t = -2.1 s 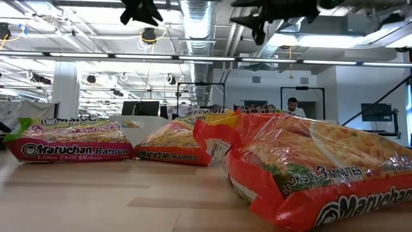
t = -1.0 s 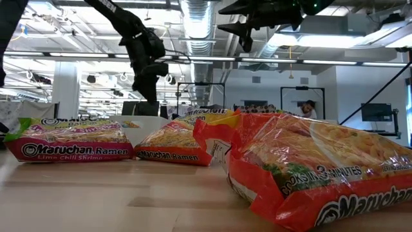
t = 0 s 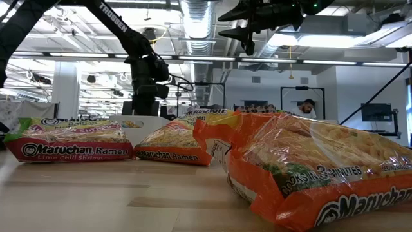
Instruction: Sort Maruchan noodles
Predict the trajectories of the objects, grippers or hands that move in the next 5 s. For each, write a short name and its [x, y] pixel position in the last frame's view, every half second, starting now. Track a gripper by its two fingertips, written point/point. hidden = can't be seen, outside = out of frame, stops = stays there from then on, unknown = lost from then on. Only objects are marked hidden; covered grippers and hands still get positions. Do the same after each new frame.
robot's left gripper: [146, 125]/[148, 123] [145, 132]/[147, 131] [144, 138]/[145, 137] [144, 134]/[144, 134] [147, 119]/[147, 119] [150, 118]/[150, 118] [147, 118]/[147, 118] [143, 126]/[146, 125] [142, 136]/[146, 136] [143, 140]/[143, 140] [143, 127]/[143, 127]

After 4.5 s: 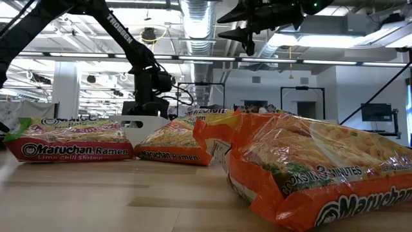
white plastic bin: [140, 133] [139, 133] [138, 133] [144, 133] [149, 133] [149, 133] [149, 133] [149, 133] [149, 133] [150, 129] [153, 121]
robot's left gripper: [143, 140]/[143, 140] [143, 127]/[143, 127] [152, 114]/[152, 114] [157, 112]/[157, 112] [161, 112]/[161, 112] [159, 112]/[161, 112] [152, 111]/[154, 108] [150, 127]/[152, 125] [144, 144]/[146, 143] [148, 145]/[151, 144] [158, 135]/[158, 135]

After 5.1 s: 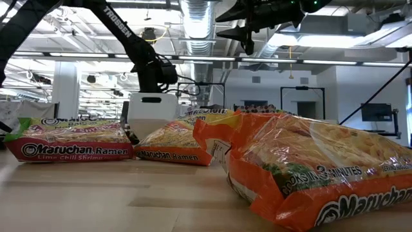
white plastic bin: [153, 120] [153, 132] stops
orange chicken ramen packet: [315, 169] [315, 169] [315, 169] [315, 169] [315, 169] [315, 169] [315, 169] [315, 169] [315, 169] [310, 164] [323, 146]
robot's left gripper: [158, 133]/[158, 133] [158, 132]/[158, 132] [160, 109]/[160, 109] [154, 75]/[154, 75] [145, 55]/[145, 55] [122, 48]/[122, 48] [129, 37]/[129, 37] [128, 36]/[128, 36] [125, 34]/[125, 34] [128, 35]/[128, 35] [129, 36]/[129, 36]
robot's right gripper: [216, 20]/[217, 35] [216, 20]/[217, 35] [216, 19]/[217, 34] [217, 16]/[217, 33] [224, 12]/[223, 34] [275, 5]/[266, 37] outside/[282, 37] [290, 71]/[264, 103] [307, 133]/[275, 154] [309, 166]/[298, 171] [310, 116]/[309, 116]

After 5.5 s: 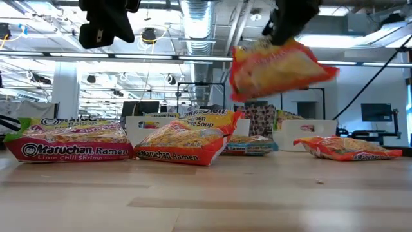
orange chicken ramen packet: [277, 70] [231, 61] [217, 84] [218, 104] [224, 109] [224, 114] [223, 118] [223, 122] stops
robot's left gripper: [133, 40]/[133, 40] [141, 46]/[141, 46] [160, 49]/[160, 49] [159, 55]/[159, 55] [157, 58]/[157, 58] [157, 58]/[157, 58] [157, 58]/[157, 58] [156, 59]/[156, 59] [157, 57]/[157, 57] [154, 61]/[154, 60] [142, 73]/[146, 67]
robot's right gripper: [272, 46]/[272, 46] [232, 48]/[232, 49] [218, 75]/[218, 75] [217, 92]/[217, 92] [223, 96]/[223, 96] [220, 105]/[220, 105] [218, 105]/[218, 105] [222, 110]/[223, 109] [222, 106]/[223, 104] [224, 85]/[226, 83] [228, 59]/[232, 60]

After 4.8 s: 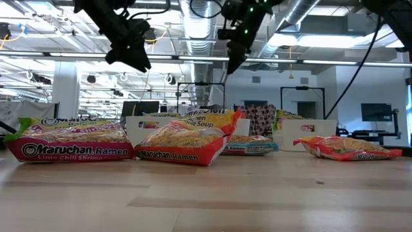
pink lime chili shrimp ramen packet: [70, 140] [70, 140] [70, 140] [70, 140] [69, 142] [74, 135] [93, 116] [111, 97] [135, 75] [155, 61] [163, 62]
robot's left gripper: [146, 71]/[150, 68] [129, 66]/[131, 55] [115, 66]/[119, 53] [101, 107]/[107, 97] [89, 122]/[94, 112] [77, 146]/[82, 137] [88, 136]/[88, 136] [127, 85]/[127, 85] [145, 59]/[145, 59] [159, 46]/[159, 46] [164, 48]/[164, 48]
robot's right gripper: [228, 72]/[231, 71] [231, 46]/[235, 48] [232, 39]/[234, 42] [234, 30]/[234, 35] [233, 29]/[233, 34] [233, 29]/[233, 33] [233, 29]/[233, 34] [242, 27]/[243, 33] [244, 6]/[245, 17] outside outside

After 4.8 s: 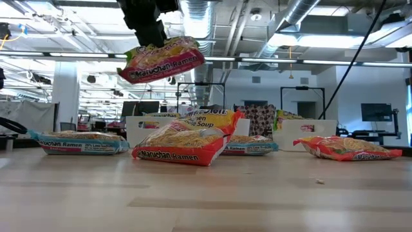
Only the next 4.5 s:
pink lime chili shrimp ramen packet: [162, 61] [164, 63] [176, 59] [183, 59] [187, 60] [195, 58] [198, 57] [200, 62] [228, 69] [278, 69]
robot's left gripper: [162, 47]/[162, 47] [164, 49]/[164, 49] [171, 47]/[171, 47] [177, 46]/[177, 46] [183, 47]/[183, 47] [188, 44]/[188, 44] [193, 43]/[193, 43] [193, 41]/[194, 35] [191, 16]/[191, 8] [191, 25]/[193, 20]
robot's right gripper: outside [307, 26]/[316, 32] [269, 45]/[274, 58] [235, 31]/[235, 46] [222, 37]/[222, 55] [208, 35]/[211, 55] [208, 39]/[209, 48] [206, 42]/[206, 45] [237, 54]/[238, 56] [281, 55]/[282, 56]

